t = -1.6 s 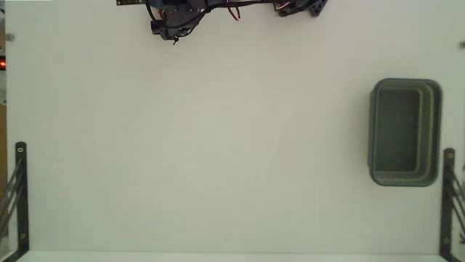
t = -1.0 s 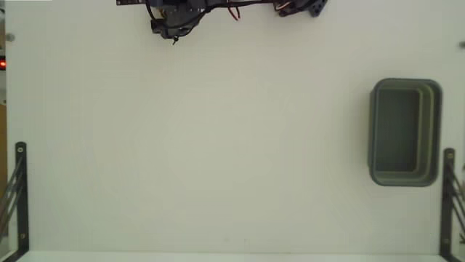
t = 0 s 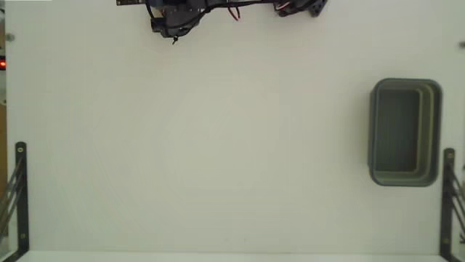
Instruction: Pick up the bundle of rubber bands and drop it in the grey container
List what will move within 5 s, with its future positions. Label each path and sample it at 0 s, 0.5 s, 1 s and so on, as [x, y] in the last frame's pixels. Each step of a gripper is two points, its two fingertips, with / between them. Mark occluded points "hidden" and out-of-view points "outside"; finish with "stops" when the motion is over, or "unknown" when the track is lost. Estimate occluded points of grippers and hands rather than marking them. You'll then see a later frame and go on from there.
gripper: [161, 13]/[175, 14] [161, 13]/[172, 14] [161, 13]/[172, 14] [161, 13]/[173, 14] [166, 12]/[177, 13] [161, 8]/[173, 9] [156, 4]/[168, 5] outside/[163, 1] outside stops

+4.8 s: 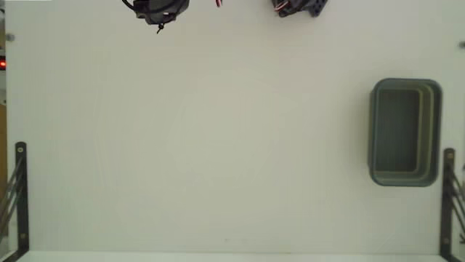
bundle of colorful rubber bands: hidden hidden hidden hidden hidden hidden [366, 141] [391, 130] [397, 127] [392, 125] [390, 147]
gripper: outside outside [145, 1]/[159, 2] [161, 56]/[174, 52] [212, 127]/[220, 117] [300, 167]/[301, 154] [379, 161]/[374, 149] [423, 143]/[415, 132] [427, 140]/[419, 129] [428, 138]/[396, 98] [430, 137]/[387, 83]

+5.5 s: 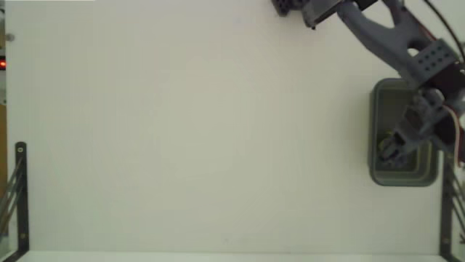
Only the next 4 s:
gripper: [430, 137]/[387, 83] [430, 137]/[387, 83] [430, 137]/[387, 83] [419, 138]/[380, 82] [395, 139]/[363, 79] [364, 132]/[343, 70] [337, 120]/[327, 58] [319, 110]/[317, 50] [316, 106]/[316, 47]

